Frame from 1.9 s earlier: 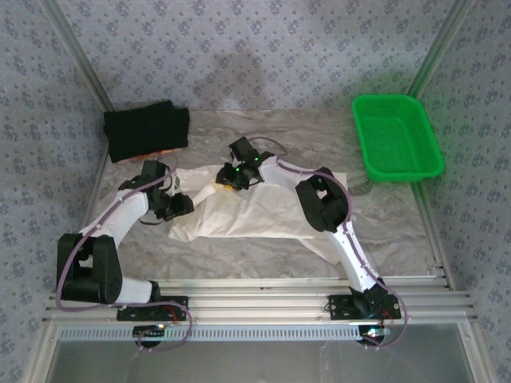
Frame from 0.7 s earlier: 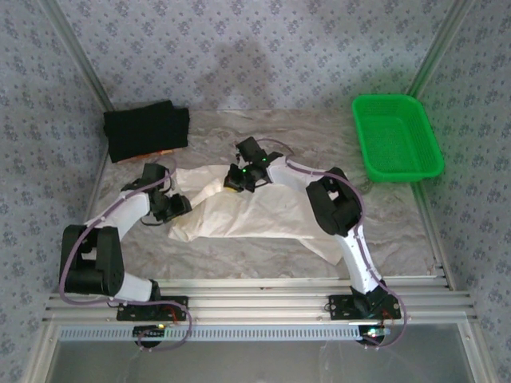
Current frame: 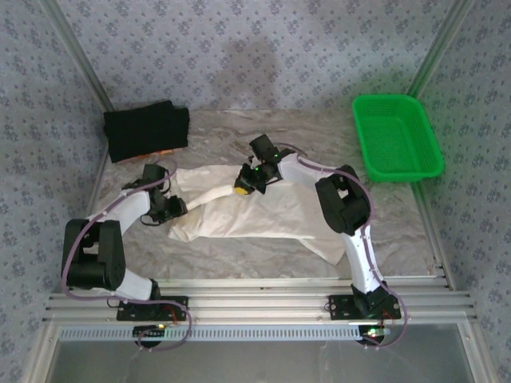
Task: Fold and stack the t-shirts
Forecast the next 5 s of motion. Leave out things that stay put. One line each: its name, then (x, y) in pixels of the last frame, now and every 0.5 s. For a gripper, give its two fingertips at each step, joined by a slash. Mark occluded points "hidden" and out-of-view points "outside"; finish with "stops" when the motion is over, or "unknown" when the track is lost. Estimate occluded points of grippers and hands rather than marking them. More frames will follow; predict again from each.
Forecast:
robot's left gripper: (172, 217)/(182, 213) (168, 221)/(178, 216) (172, 208)/(182, 202) (184, 206)/(191, 200) (184, 198)/(191, 191) (188, 184)/(194, 178) (173, 175)/(185, 163) (167, 236)/(182, 224) (168, 232)/(181, 222) (174, 223)/(182, 216) (173, 219)/(173, 219)
robot's right gripper: (236, 190)/(236, 190) (239, 199)/(240, 199) (241, 203)/(244, 205) (240, 198)/(253, 204) (288, 189)/(305, 196) (311, 204)/(328, 211) (320, 184)/(339, 191) (317, 247)/(337, 256) (316, 256)/(335, 265) (314, 257)/(330, 263) (322, 251)/(322, 251)

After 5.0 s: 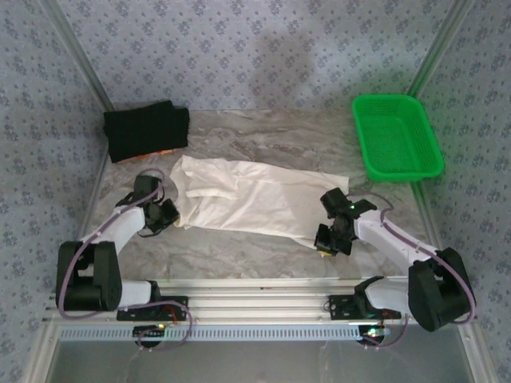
robot's left gripper: (173, 219)/(173, 219) (170, 209)/(170, 209) (174, 192)/(174, 192) (176, 190)/(185, 183) (170, 223)/(184, 210) (177, 228)/(188, 215) (178, 229)/(187, 222) (185, 226)/(190, 224) (196, 224)/(196, 224) (193, 216)/(193, 216) (191, 216)/(191, 216)
robot's right gripper: (322, 251)/(322, 252) (326, 239)/(327, 239) (330, 219)/(330, 219) (329, 217)/(330, 217) (328, 213)/(329, 213) (329, 222)/(330, 223) (328, 221)/(330, 221) (328, 220)/(329, 220) (327, 228)/(332, 231) (332, 232)/(342, 240) (329, 223)/(333, 235)

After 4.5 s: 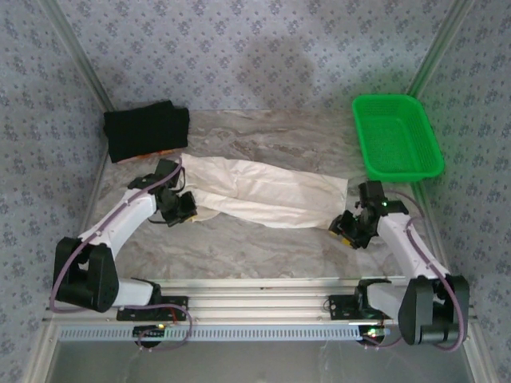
white t-shirt: (259, 194) (259, 194) (259, 194) (258, 193) (257, 196) (256, 204) (255, 210) (256, 213) (257, 215) stops
robot's left gripper: (193, 216)/(193, 216) (191, 216)/(191, 216) (192, 216)/(192, 216) (191, 215)/(191, 215) (175, 210)/(175, 210) (164, 212)/(164, 212) (152, 223)/(152, 223) (154, 222)/(154, 222) (155, 216)/(155, 216) (163, 261)/(163, 261) (172, 238)/(172, 238)
robot's right gripper: (332, 232)/(342, 240) (329, 223)/(333, 235) (328, 217)/(330, 229) (332, 220)/(333, 222) (337, 220)/(338, 221) (335, 239)/(335, 240) (334, 261)/(334, 261) (334, 254)/(335, 255) (337, 245)/(337, 245) (354, 244)/(355, 245) (358, 244)/(359, 244)

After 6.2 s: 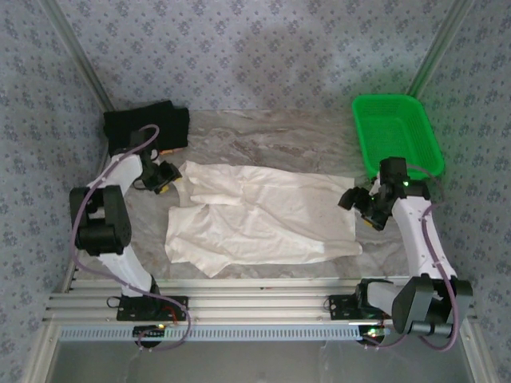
white t-shirt: (259, 218) (259, 218) (257, 217) (250, 214) (245, 211) (245, 211) (245, 211) (248, 213) (252, 215) stops
robot's left gripper: (168, 187)/(178, 180) (173, 182)/(180, 177) (177, 176)/(177, 176) (166, 166)/(166, 166) (153, 164)/(165, 161) (163, 163)/(164, 162) (163, 192)/(163, 192) (151, 193)/(151, 193) (143, 182)/(152, 173) (160, 233)/(173, 220) (159, 255)/(168, 241)
robot's right gripper: (343, 207)/(363, 221) (323, 206)/(343, 218) (319, 211)/(338, 222) (328, 213)/(348, 222) (332, 203)/(353, 212) (307, 193)/(318, 200) (312, 205)/(320, 209) (315, 205)/(326, 210) (314, 193)/(332, 201) (317, 227)/(339, 238) (319, 244)/(341, 257)

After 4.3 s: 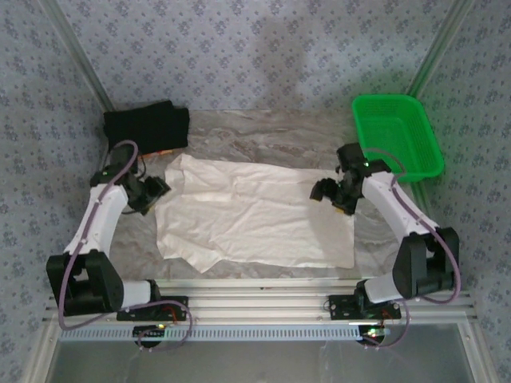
robot's left gripper: (153, 205)/(165, 193) (161, 253)/(172, 239) (162, 247)/(169, 235) (164, 245)/(168, 238) (166, 240)/(166, 240) (164, 233)/(164, 233) (165, 228)/(165, 228) (165, 227)/(165, 227) (164, 224)/(164, 224) (163, 218)/(163, 218) (162, 218)/(162, 218)
robot's right gripper: (315, 200)/(335, 210) (319, 242)/(341, 255) (320, 246)/(341, 259) (321, 245)/(342, 259) (329, 248)/(351, 262) (341, 252)/(359, 267) (342, 260)/(356, 270) (341, 257)/(352, 266) (342, 260)/(353, 269) (344, 261)/(354, 268) (353, 267)/(354, 268)

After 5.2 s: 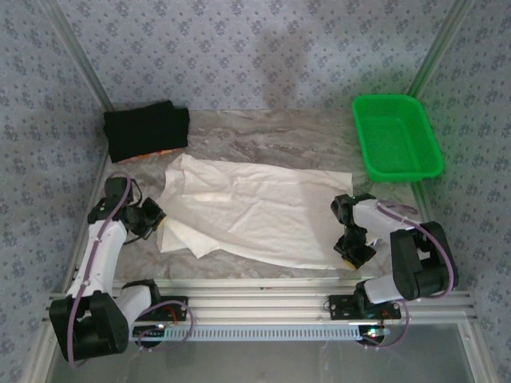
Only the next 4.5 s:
white t-shirt: (254, 213) (255, 212) (255, 211) (255, 210) (255, 210) (255, 210) (255, 211) (256, 205) (256, 198) (256, 194)
robot's left gripper: (163, 218)/(163, 218) (163, 211)/(163, 211) (167, 201)/(167, 201) (161, 201)/(161, 201) (166, 204)/(166, 204) (162, 214)/(162, 214) (160, 232)/(160, 232) (158, 194)/(158, 194) (163, 177)/(163, 177) (170, 167)/(170, 167)
robot's right gripper: (354, 266)/(355, 267) (350, 261)/(355, 267) (344, 263)/(353, 274) (340, 264)/(348, 274) (341, 265)/(341, 266) (343, 254)/(344, 255) (356, 257)/(356, 257) (356, 241)/(357, 241) (355, 211)/(355, 211) (354, 200)/(354, 201)

